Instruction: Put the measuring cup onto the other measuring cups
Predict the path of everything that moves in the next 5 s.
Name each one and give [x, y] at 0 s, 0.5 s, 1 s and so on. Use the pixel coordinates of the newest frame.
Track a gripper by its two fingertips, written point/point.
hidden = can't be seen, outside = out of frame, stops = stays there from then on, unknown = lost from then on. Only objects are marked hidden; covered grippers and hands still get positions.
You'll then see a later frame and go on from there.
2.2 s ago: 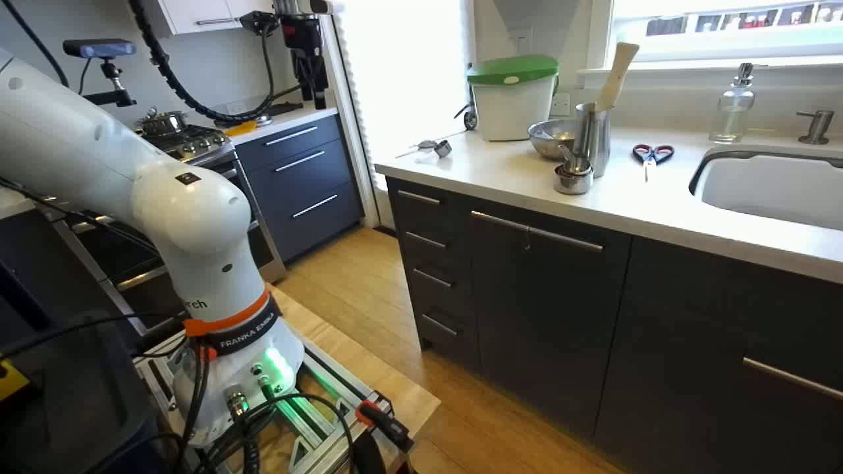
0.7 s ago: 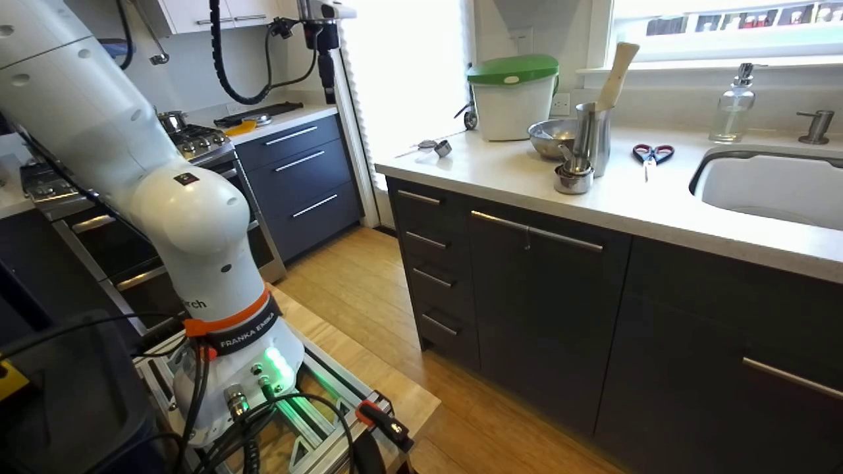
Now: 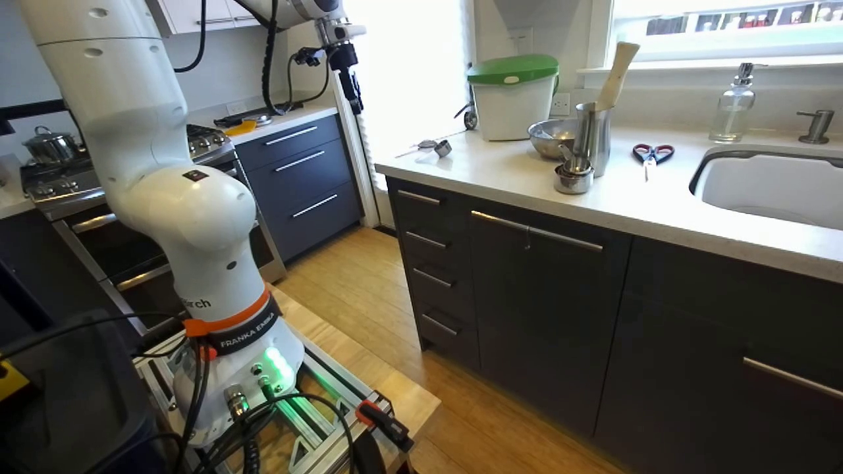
small steel measuring cup: [440, 149] [440, 149] [440, 149] [440, 149] [440, 149] [440, 149] [440, 149] [440, 148] [440, 146] [438, 128] [454, 126]
gripper: [359, 114]/[362, 110] [361, 113]/[363, 110] [376, 118]/[377, 113] [399, 133]/[398, 127] [412, 140]/[410, 134] [422, 146]/[420, 140] [428, 152]/[426, 147] [432, 157]/[431, 154] [431, 154]/[431, 153] [427, 132]/[427, 130] [441, 129]/[443, 126]

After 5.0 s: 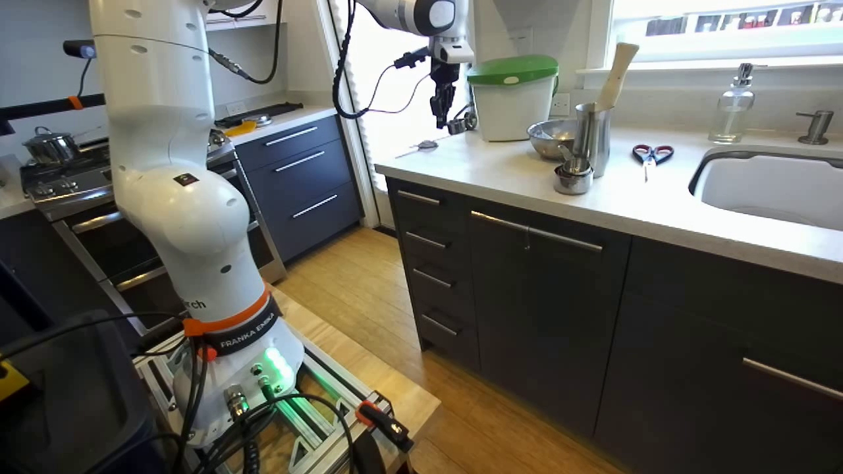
small steel measuring cup: [454, 126] [464, 132] [479, 130] [512, 131] [538, 141] [560, 148] [572, 153] [577, 156] stops
gripper: [441, 129]/[443, 126] [447, 134]/[451, 131] [463, 127]/[468, 125] [499, 127]/[506, 124] [523, 137]/[531, 135] [549, 141]/[558, 139] [560, 146]/[569, 143] [568, 150]/[576, 147] stops

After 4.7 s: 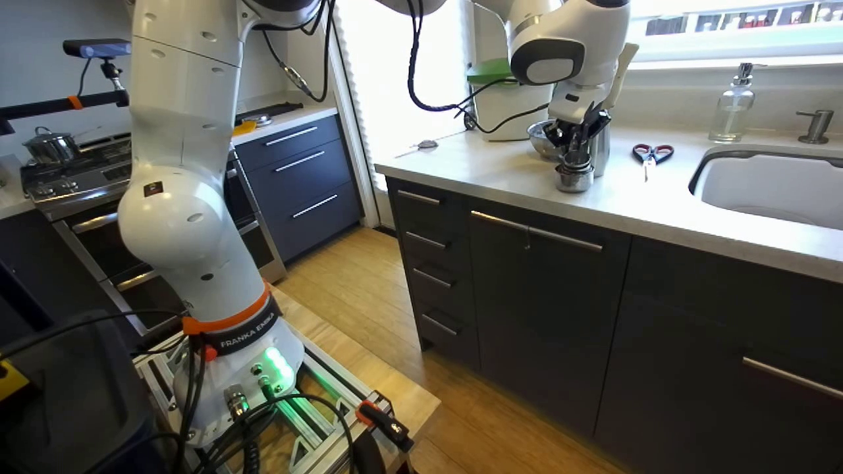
gripper: [565, 154]/[573, 152] [566, 155]/[574, 153] [563, 156]/[574, 153] [555, 158]/[583, 147] [545, 156]/[573, 144] [541, 157]/[564, 147] [552, 158]/[568, 151] [552, 165]/[566, 157] stops

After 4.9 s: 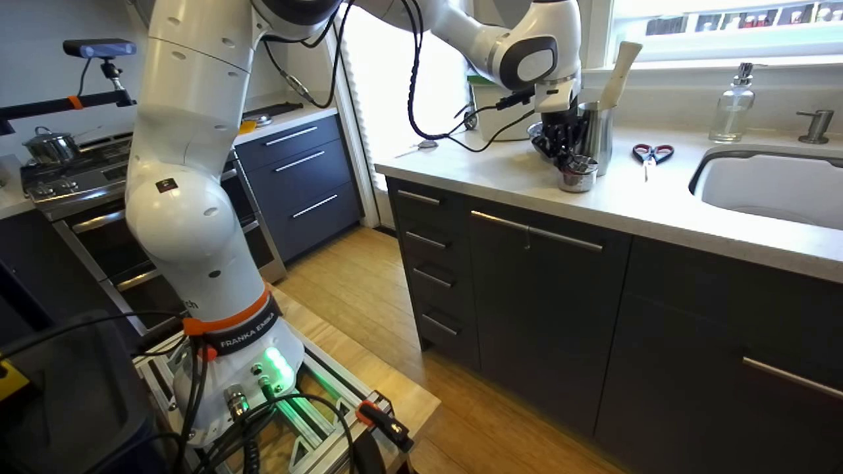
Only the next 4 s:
gripper: [558, 167]/[564, 163] [560, 165]/[567, 161] [562, 157]/[569, 154] [559, 158]/[566, 155] [552, 162]/[558, 159] [544, 166]/[557, 160] [536, 166]/[559, 156] [533, 150]/[560, 136] [505, 138]/[528, 122]

